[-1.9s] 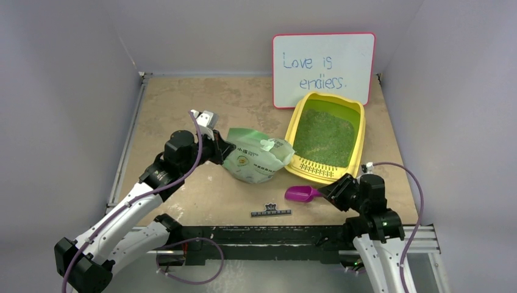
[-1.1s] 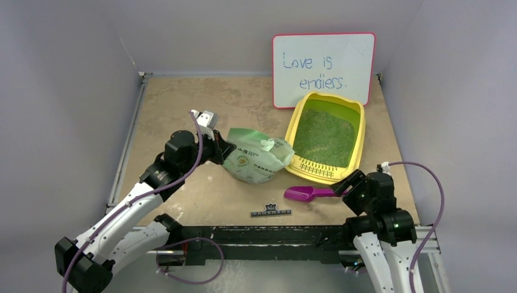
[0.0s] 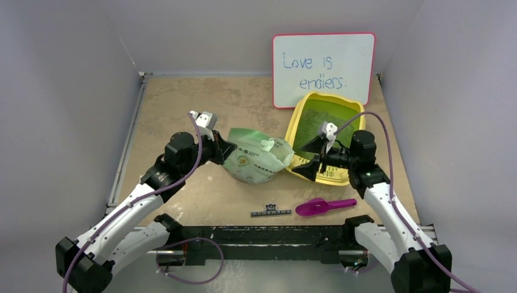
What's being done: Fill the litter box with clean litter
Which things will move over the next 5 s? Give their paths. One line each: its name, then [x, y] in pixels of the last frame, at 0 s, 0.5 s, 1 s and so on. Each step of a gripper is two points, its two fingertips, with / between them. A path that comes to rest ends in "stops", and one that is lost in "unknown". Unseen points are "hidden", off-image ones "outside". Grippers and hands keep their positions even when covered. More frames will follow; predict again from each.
light green litter bag: [256, 155] [256, 155] [253, 155] [253, 156] [252, 156] [250, 152] [249, 150] [248, 149] [248, 148] [251, 145] [255, 143]
robot's left gripper: [235, 145]/[236, 145] [237, 144]/[237, 144] [235, 144]/[236, 144] [225, 144]/[234, 150] [242, 149]/[247, 158] [230, 140]/[231, 141] [227, 135]/[228, 135] [227, 133]/[228, 133] [227, 131]/[228, 132] [217, 122]/[224, 124] [226, 124]/[231, 127]
robot's right gripper: [292, 168]/[298, 148] [284, 170]/[287, 149] [275, 156]/[276, 152] [276, 152]/[276, 152] [276, 152]/[276, 152] [284, 151]/[284, 151] [281, 154]/[282, 147] [268, 153]/[271, 135] [262, 148]/[262, 148] [269, 146]/[269, 146] [268, 144]/[268, 144]

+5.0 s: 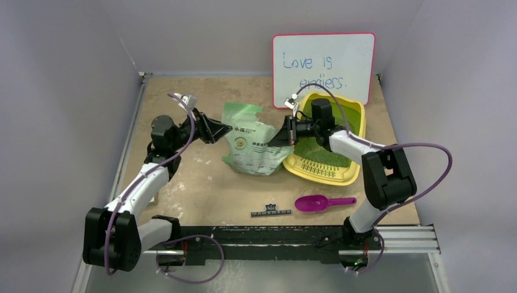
robot's left gripper: [226, 124]/[231, 126] [232, 125]/[232, 125] [227, 126]/[227, 126] [224, 130]/[225, 130] [222, 131]/[223, 131] [223, 130]/[224, 130] [223, 129]/[223, 129] [220, 133]/[221, 133] [219, 136]/[220, 136] stops
robot's right gripper: [268, 144]/[268, 144] [276, 135]/[280, 133] [280, 145]/[283, 141] [286, 142]/[286, 142] [277, 143]/[280, 142] [274, 143]/[274, 143] [283, 141]/[283, 141] [288, 138]/[289, 137] [268, 156]/[271, 132] [261, 159]/[260, 136] [260, 151]/[260, 143]

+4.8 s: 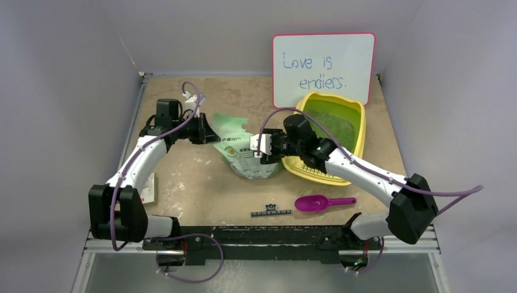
robot's left gripper: [219, 138]/[220, 138] [218, 136]/[221, 137] [204, 112]/[216, 122] [218, 121]/[227, 124] [230, 124]/[231, 124] [225, 115]/[225, 115] [222, 125]/[228, 124] [218, 121]/[225, 125] [227, 128]/[235, 138] [239, 127]/[239, 127] [224, 144]/[224, 144]
robot's right gripper: [260, 153]/[260, 137] [260, 152]/[260, 152] [266, 147]/[266, 147] [267, 148]/[267, 148] [269, 148]/[269, 148] stops

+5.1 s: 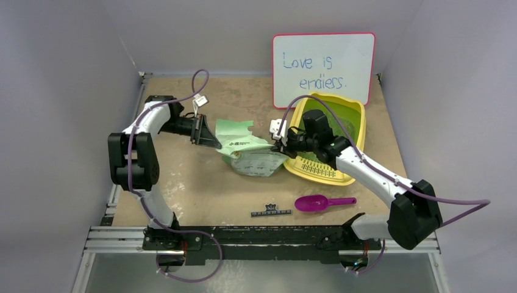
robot's left gripper: [222, 144]/[222, 144] [206, 137]/[208, 149] [207, 139]/[208, 164] [179, 84]/[188, 114] [181, 100]/[203, 118] [249, 122]/[257, 148] [252, 146]/[252, 148] [249, 145]/[249, 146] [245, 147]/[245, 148] [237, 133]/[241, 152] [244, 144]/[244, 147]
robot's right gripper: [271, 148]/[271, 148] [273, 146]/[273, 146] [272, 143]/[272, 143] [272, 144]/[272, 144] [271, 141]/[271, 141] [271, 143]/[271, 143] [271, 144]/[271, 144] [283, 142]/[288, 128] [278, 146]/[278, 144] stops

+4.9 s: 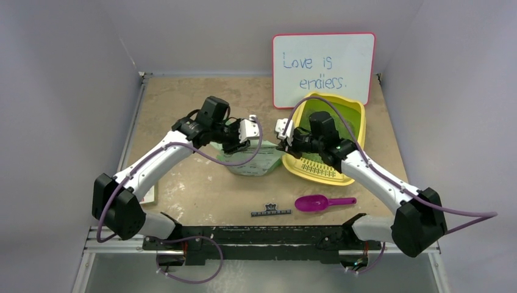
long black bag clip: [271, 211] [271, 211] [271, 211] [271, 211] [271, 211] [269, 213] [266, 211] [267, 201] [270, 187] [272, 175] [272, 173]
robot's left gripper: [246, 140]/[247, 149] [242, 144]/[242, 145] [240, 143]/[240, 144] [240, 143]/[240, 145] [239, 143]/[240, 145] [239, 143]/[239, 145] [239, 143]/[239, 145] [237, 135]/[241, 153] [237, 130]/[241, 151] [242, 129]/[246, 151] [237, 122]/[247, 145]
robot's right gripper: [276, 147]/[276, 147] [276, 146]/[277, 143] [280, 160]/[286, 145] [269, 200]/[273, 190] [266, 210]/[268, 200] [266, 210]/[267, 205] [263, 209]/[263, 209] [266, 196]/[266, 196] [272, 185]/[272, 185] [273, 170]/[273, 170] [272, 168]/[272, 168]

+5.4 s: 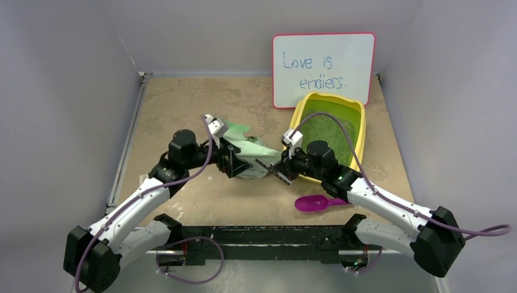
robot's left gripper: [241, 150]/[252, 164] [246, 146]/[259, 157] [246, 156]/[261, 162] [245, 159]/[261, 154] [244, 157]/[257, 150] [251, 163]/[259, 156] [255, 159]/[261, 153] [261, 154]/[264, 151] stops
robot's right gripper: [274, 165]/[274, 165] [273, 164]/[273, 164] [273, 160]/[273, 160] [273, 160]/[273, 160] [273, 160]/[273, 160] [273, 160]/[273, 160] [273, 160]/[273, 160] [272, 158]/[272, 158] [269, 162]/[274, 158] [270, 162]/[280, 154] [270, 161]/[276, 157]

